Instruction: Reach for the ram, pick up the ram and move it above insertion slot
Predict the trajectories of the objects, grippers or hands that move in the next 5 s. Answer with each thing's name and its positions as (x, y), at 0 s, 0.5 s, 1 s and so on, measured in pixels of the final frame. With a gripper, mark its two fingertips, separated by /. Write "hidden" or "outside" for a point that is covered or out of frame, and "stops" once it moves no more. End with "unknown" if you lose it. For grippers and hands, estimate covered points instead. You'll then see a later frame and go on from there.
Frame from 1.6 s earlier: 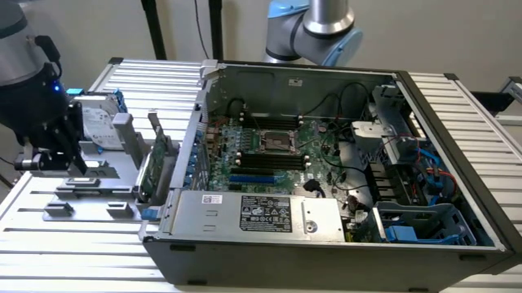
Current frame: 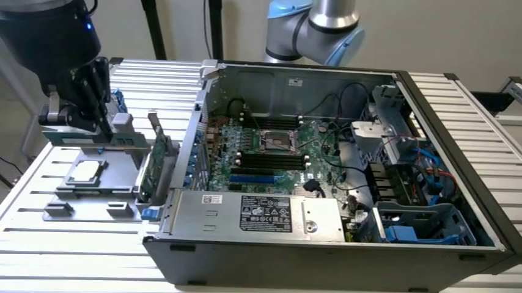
green RAM stick: (96, 139) (106, 135) (115, 131) (124, 128) (134, 124) (144, 122) (154, 119) (164, 117) (175, 115) (185, 113) (196, 112)
gripper: (110, 141)/(110, 143) (118, 132)/(117, 134) (127, 128)/(127, 130) (138, 125)/(137, 127) (149, 123)/(148, 125) (159, 121)/(159, 123) (170, 119)/(169, 121) (180, 117)/(180, 119) (190, 115)/(190, 117) (200, 113)/(200, 115) (210, 111)/(210, 113)

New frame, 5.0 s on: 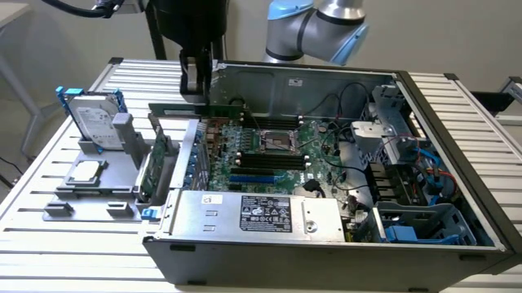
green RAM stick: (196, 112) (207, 110) (217, 108) (228, 106) (239, 104) (246, 101) (253, 97) (260, 94) (268, 91) (273, 90) (276, 88)
gripper: (210, 111)/(210, 113) (219, 109)/(219, 111) (230, 108)/(230, 109) (241, 106)/(241, 108) (252, 105)/(252, 107) (260, 102)/(261, 104) (267, 98)/(267, 100) (272, 94)/(273, 96) (279, 91)/(279, 93) (284, 90)/(285, 92) (288, 90)/(288, 91)

